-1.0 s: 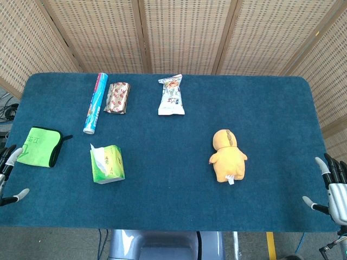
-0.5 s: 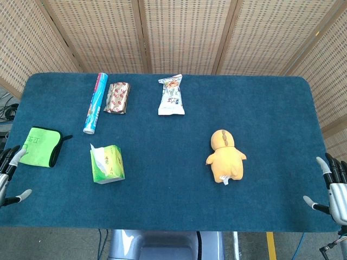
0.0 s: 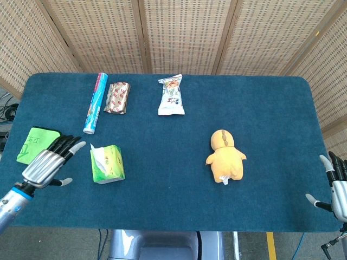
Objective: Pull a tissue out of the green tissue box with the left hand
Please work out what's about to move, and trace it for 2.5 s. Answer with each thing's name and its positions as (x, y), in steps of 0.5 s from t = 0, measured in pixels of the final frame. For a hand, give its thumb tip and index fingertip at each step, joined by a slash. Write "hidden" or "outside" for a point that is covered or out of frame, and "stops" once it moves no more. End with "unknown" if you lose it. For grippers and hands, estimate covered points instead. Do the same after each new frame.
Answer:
white tissue: (99, 158) (99, 158) (102, 161) (107, 161) (119, 152) (156, 163)
left robot hand: (72, 180)/(85, 143) (97, 172)/(111, 145) (103, 166)/(106, 159) (104, 162)/(108, 154) (113, 149)/(118, 142) (152, 161)/(157, 155)

